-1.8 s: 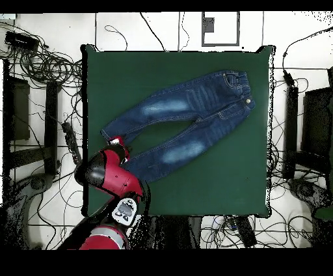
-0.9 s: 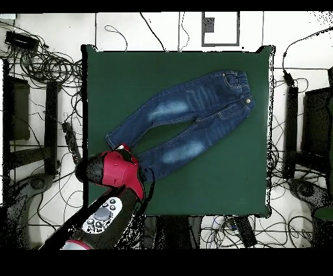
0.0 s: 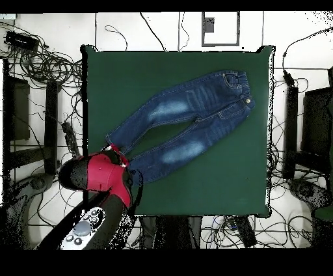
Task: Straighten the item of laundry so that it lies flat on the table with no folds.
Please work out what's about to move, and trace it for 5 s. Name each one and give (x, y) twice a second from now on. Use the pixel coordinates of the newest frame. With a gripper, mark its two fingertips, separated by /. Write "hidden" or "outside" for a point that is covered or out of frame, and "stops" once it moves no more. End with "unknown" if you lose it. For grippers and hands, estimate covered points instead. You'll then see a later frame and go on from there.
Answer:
gripper: (127, 148)/(133, 156) (116, 141)/(122, 149) (113, 124)/(120, 132) (117, 121)/(124, 128) (117, 120)/(124, 127) (117, 121)/(123, 127) (117, 120)/(124, 127) (117, 120)/(124, 127) (117, 120)/(123, 127) (116, 118)/(122, 126) (108, 107)/(113, 115)

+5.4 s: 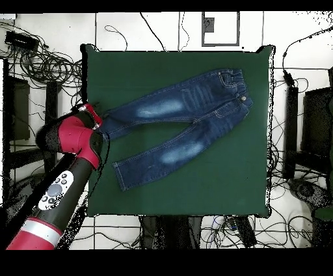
blue jeans: (180, 122) (176, 121) (174, 121) (173, 122) (173, 122) (172, 123) (170, 123) stops
gripper: (103, 103)/(109, 111) (100, 101)/(105, 110) (96, 110)/(100, 119) (100, 118)/(104, 126) (101, 120)/(106, 129) (95, 126)/(100, 134) (85, 131)/(91, 139) (83, 132)/(89, 140) (74, 138)/(81, 147) (70, 135)/(77, 145) (91, 118)/(99, 129)

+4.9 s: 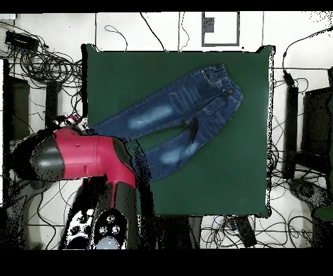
gripper: (86, 120)/(94, 130) (123, 117)/(130, 128) (131, 126)/(139, 135) (136, 135)/(144, 142) (144, 147)/(151, 154) (145, 154)/(152, 161) (144, 155)/(151, 161) (140, 154)/(146, 161) (136, 154)/(142, 161) stops

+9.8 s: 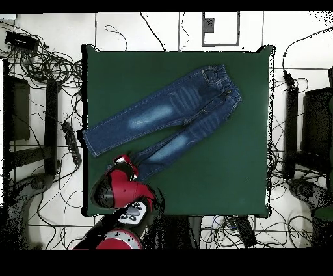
gripper: (134, 153)/(139, 161) (133, 154)/(139, 161) (133, 155)/(139, 162) (133, 156)/(139, 163) (139, 160)/(146, 166) (151, 164)/(158, 170) (152, 167)/(159, 173) (135, 183)/(142, 189) (114, 197)/(122, 203) (113, 201)/(120, 208) (114, 200)/(120, 207)

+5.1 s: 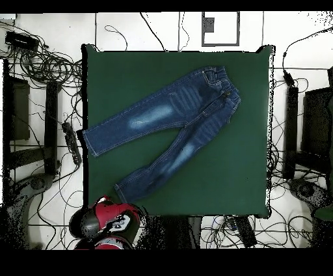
gripper: (114, 198)/(120, 206) (114, 196)/(120, 204) (105, 186)/(111, 194) (91, 177)/(98, 185) (94, 165)/(101, 174) (106, 159)/(112, 167) (116, 162)/(122, 170) (121, 167)/(127, 174) (125, 177)/(130, 184) (122, 189)/(128, 197) (122, 192)/(128, 199)

